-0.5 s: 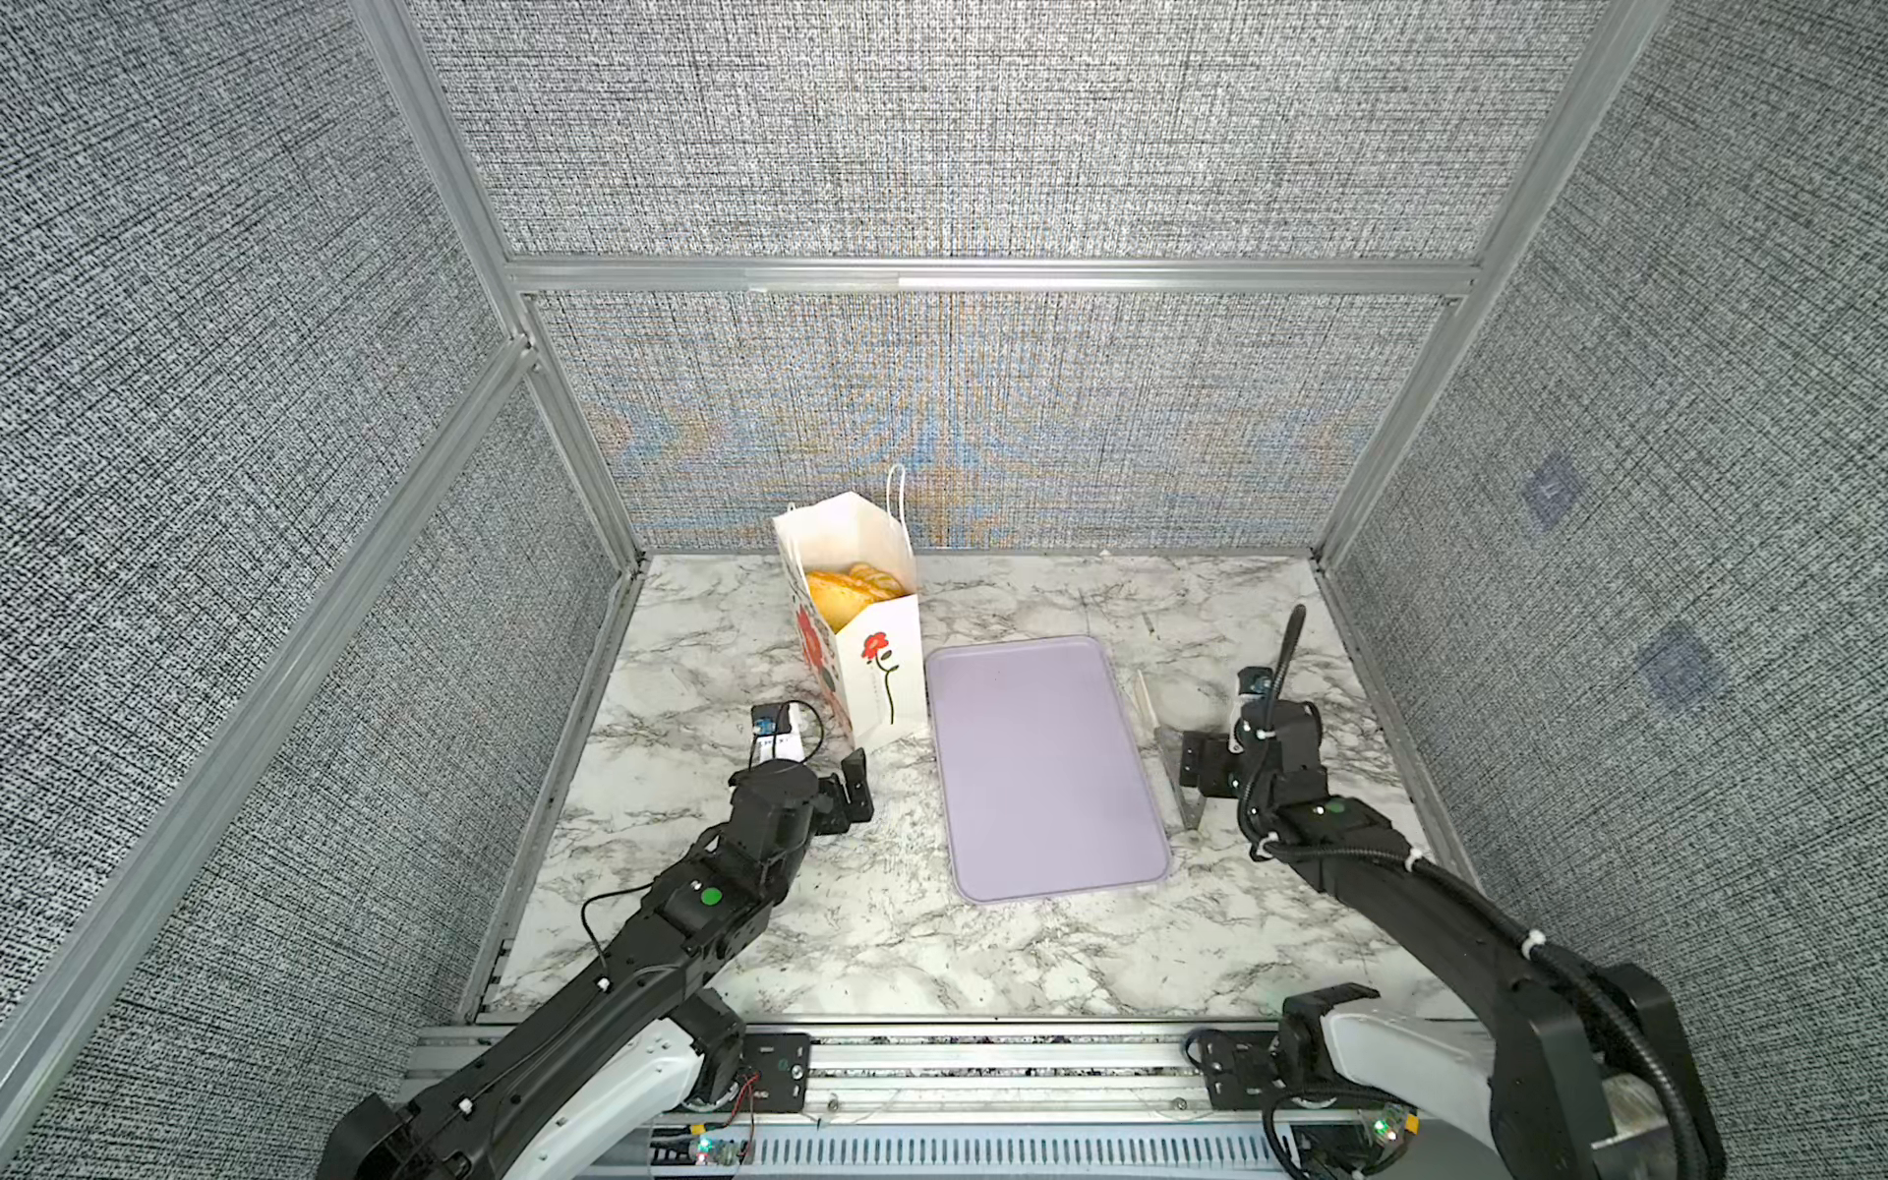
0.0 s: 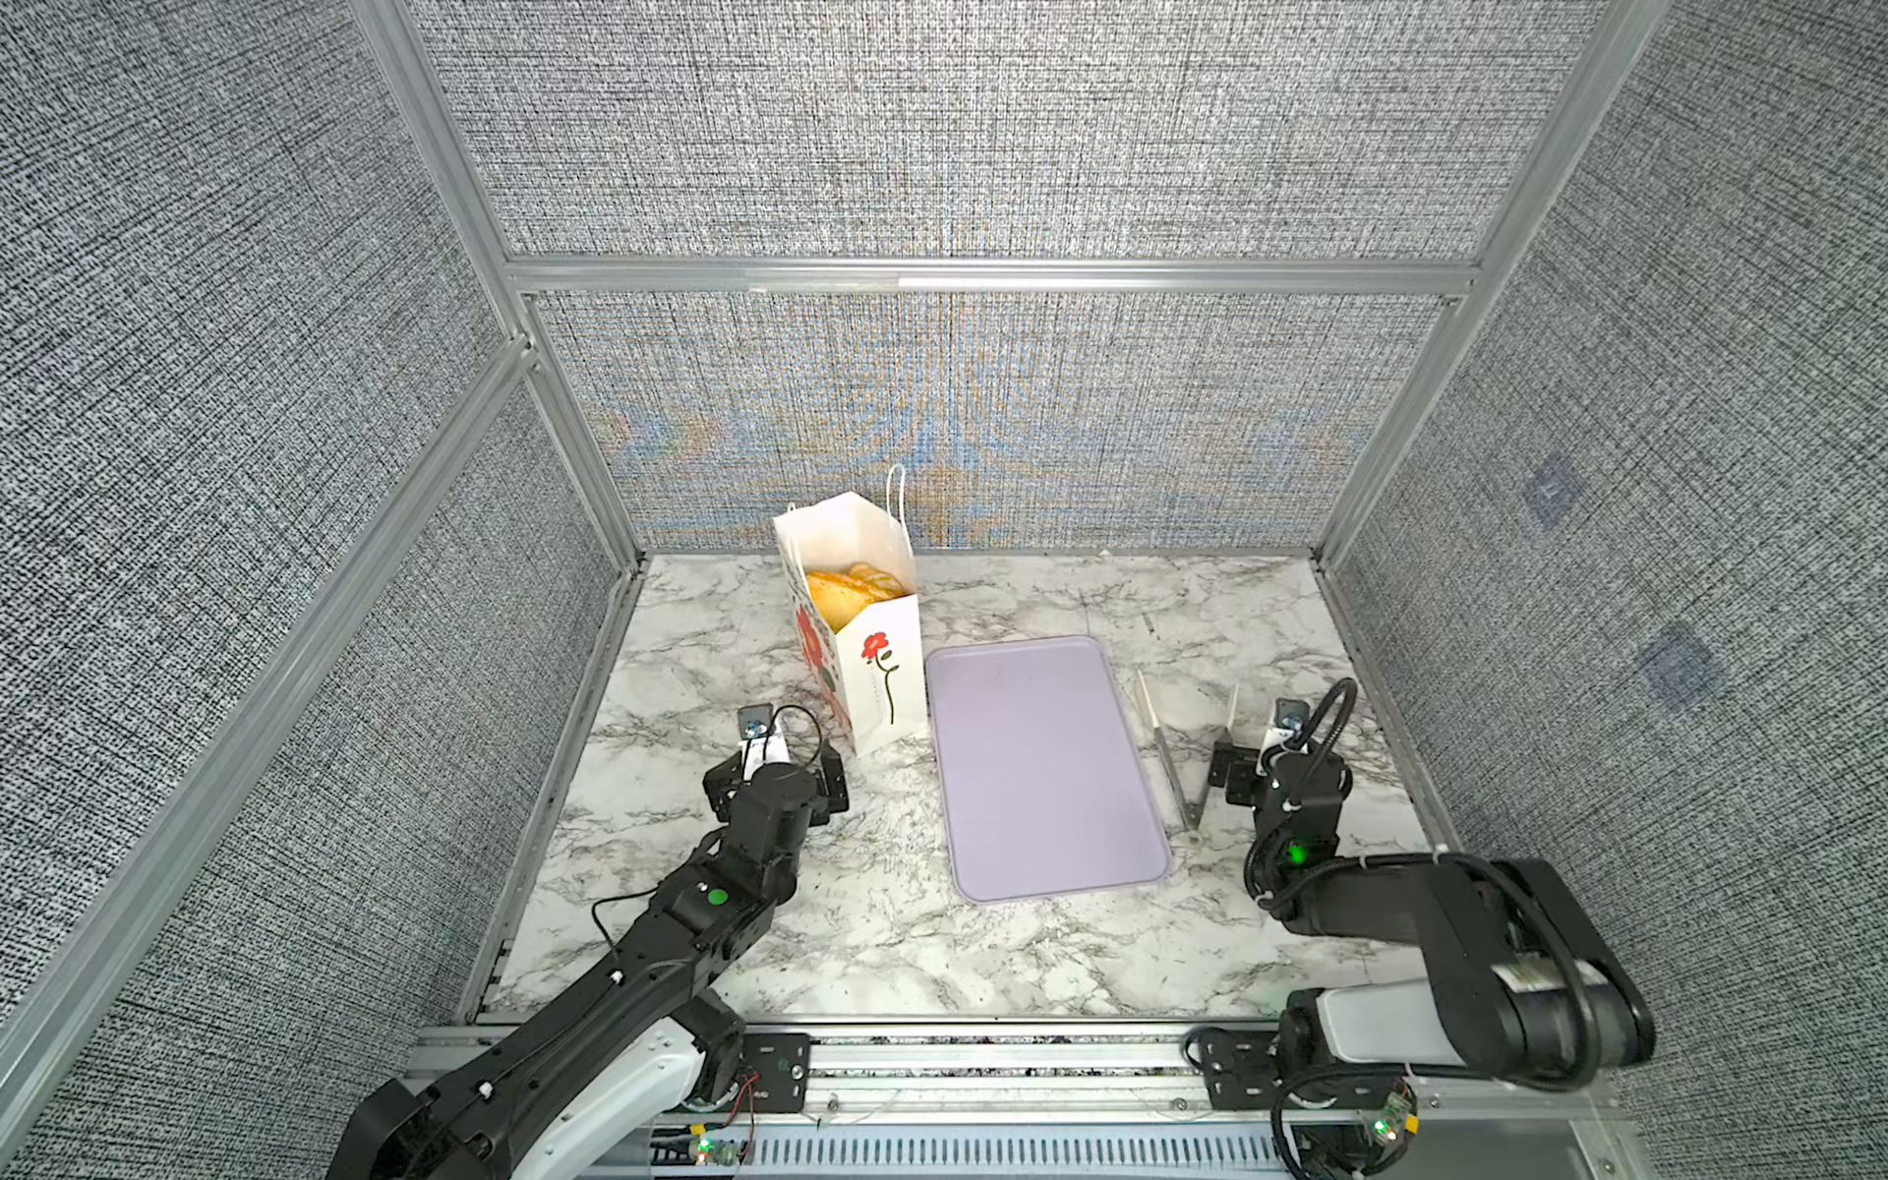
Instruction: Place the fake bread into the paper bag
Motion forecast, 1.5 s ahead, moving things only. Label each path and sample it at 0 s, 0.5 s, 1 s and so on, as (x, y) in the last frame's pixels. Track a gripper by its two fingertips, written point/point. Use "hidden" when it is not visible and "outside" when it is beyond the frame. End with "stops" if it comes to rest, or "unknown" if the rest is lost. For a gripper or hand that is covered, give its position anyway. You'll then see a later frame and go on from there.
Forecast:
left gripper: (737, 743)/(826, 740) (681, 746)/(769, 729) (668, 727)/(752, 715) (676, 715)/(758, 706)

